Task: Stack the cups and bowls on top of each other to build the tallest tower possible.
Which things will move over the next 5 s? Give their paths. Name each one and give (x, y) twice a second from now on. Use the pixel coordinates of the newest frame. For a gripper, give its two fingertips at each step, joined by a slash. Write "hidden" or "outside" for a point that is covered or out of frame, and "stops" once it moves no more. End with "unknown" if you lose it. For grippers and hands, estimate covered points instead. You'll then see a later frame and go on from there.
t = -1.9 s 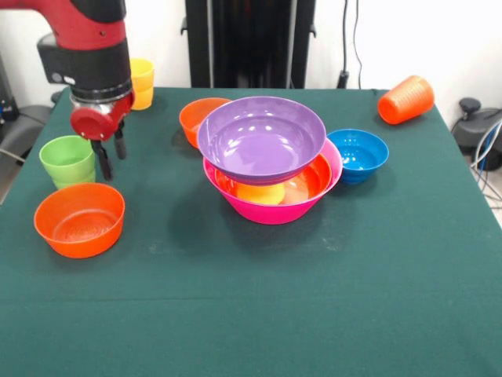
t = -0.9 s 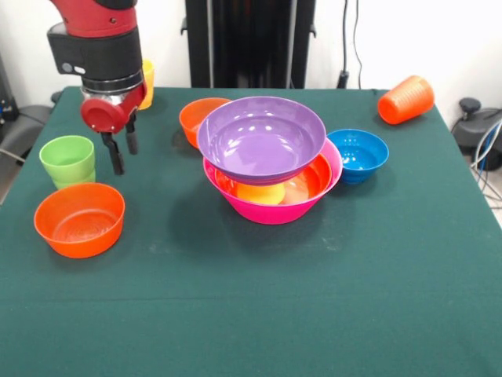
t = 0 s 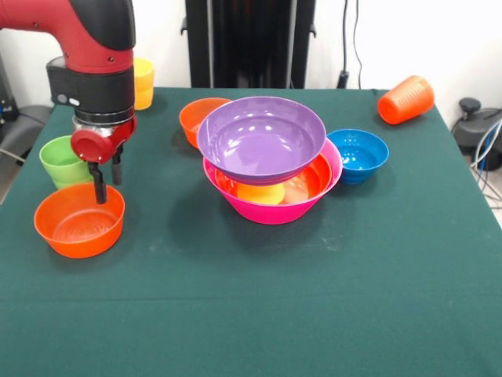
orange bowl: (80, 220) (80, 220) (81, 207) (90, 214) (85, 212) (76, 208) (63, 202) (43, 180) (64, 161) (100, 143) (131, 121)
green cup: (69, 167) (69, 167) (51, 165) (48, 166) (48, 166) (46, 165) (42, 162) (35, 147) (49, 133) (63, 130) (71, 129)
robot gripper: (101, 202)/(117, 183) (95, 203)/(111, 185) (89, 203)/(104, 185) (87, 208)/(98, 194) (86, 205)/(90, 197) (82, 199)/(86, 193) (74, 193)/(78, 186) (62, 171)/(67, 164) (83, 153)/(87, 147) (115, 136)/(118, 130) (143, 116)/(145, 110)

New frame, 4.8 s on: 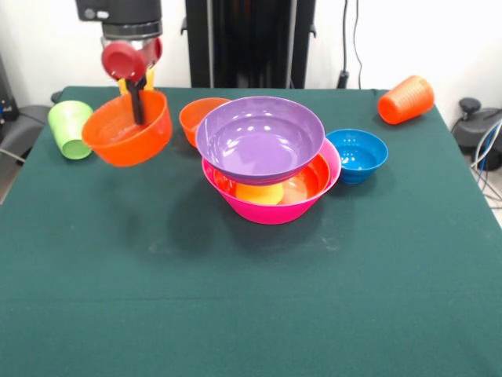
orange bowl: (128, 128) (140, 103) (146, 90) (166, 81) (195, 71) (227, 70) (237, 69) (233, 70) (237, 75) (243, 81) (245, 85)
green cup: (71, 129) (70, 129) (66, 130) (61, 130) (54, 132) stops
robot gripper: (140, 123)/(142, 117) (150, 100)/(152, 95) (155, 87)/(157, 82) (172, 79)/(175, 75) (197, 70)/(198, 65) (225, 70)/(226, 66) (235, 70)/(236, 65) (231, 72)/(232, 67) (235, 76)/(236, 71) (241, 82)/(242, 77) (244, 86)/(245, 81)

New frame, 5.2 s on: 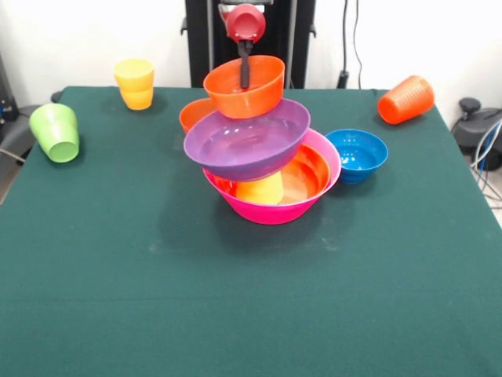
orange bowl: (245, 86) (248, 88) (249, 88) (247, 88) (254, 89) (262, 91) (253, 101) (242, 106) (239, 107) (241, 108) (241, 111)
purple bowl: (247, 139) (239, 134) (235, 131) stops
robot gripper: (245, 87)/(246, 82) (248, 88)/(249, 84) (248, 88)/(249, 83) (246, 88)/(247, 83) (251, 90)/(252, 86) (257, 93)/(258, 89) (253, 102)/(254, 97) (239, 106)/(241, 101) (237, 107)/(238, 102) (238, 108)/(239, 103) (242, 111)/(242, 107)

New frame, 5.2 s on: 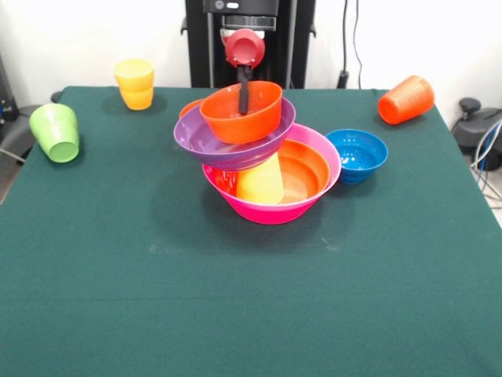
orange bowl: (242, 112) (246, 118) (249, 119) (256, 119) (260, 118) (258, 119) (257, 119) (273, 119) (277, 119) (279, 120) (266, 121)
purple bowl: (235, 132) (235, 132) (235, 131) (240, 128) (246, 126) (245, 127) (245, 127) (262, 124) (266, 123) (269, 124) (262, 125)
robot gripper: (243, 113)/(244, 108) (250, 119)/(250, 113) (254, 121)/(254, 115) (264, 120)/(264, 115) (267, 119)/(267, 114) (261, 121)/(262, 115) (257, 120)/(259, 112) (256, 119)/(259, 104) (256, 119)/(259, 102) (255, 120)/(258, 103) (241, 129)/(245, 111)

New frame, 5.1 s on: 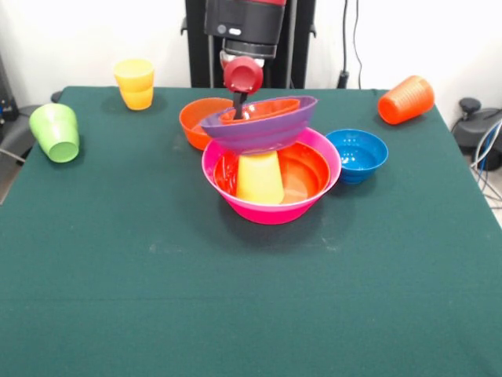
orange bowl: (261, 122) (248, 128) (246, 131) (231, 141) (228, 145) (229, 145) (231, 147) (228, 143) stops
purple bowl: (259, 126) (248, 131) (248, 134) (240, 138) stops
robot gripper: (236, 132)/(241, 115) (231, 143)/(236, 125) (237, 147)/(242, 129) (243, 137)/(249, 117) (242, 120)/(247, 102) (249, 119)/(254, 100) (256, 118)/(261, 99) (256, 113)/(262, 94) (255, 91)/(264, 79) (262, 64)/(272, 56) (236, 59)/(250, 52)

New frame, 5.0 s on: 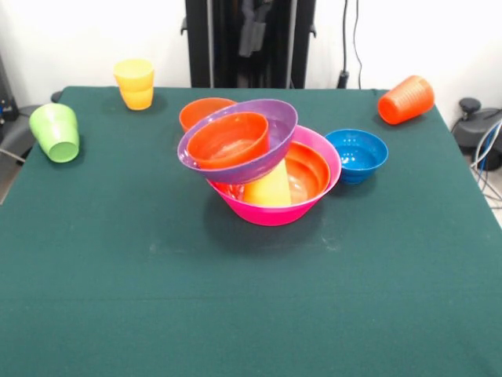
robot gripper: (244, 56)/(257, 50) (163, 84)/(186, 76) (135, 115)/(162, 104) (132, 137)/(158, 122) (128, 152)/(154, 135) (109, 163)/(135, 145) (111, 170)/(134, 152) (109, 168)/(133, 149) (104, 150)/(129, 129) (111, 135)/(133, 111) (122, 134)/(143, 110)

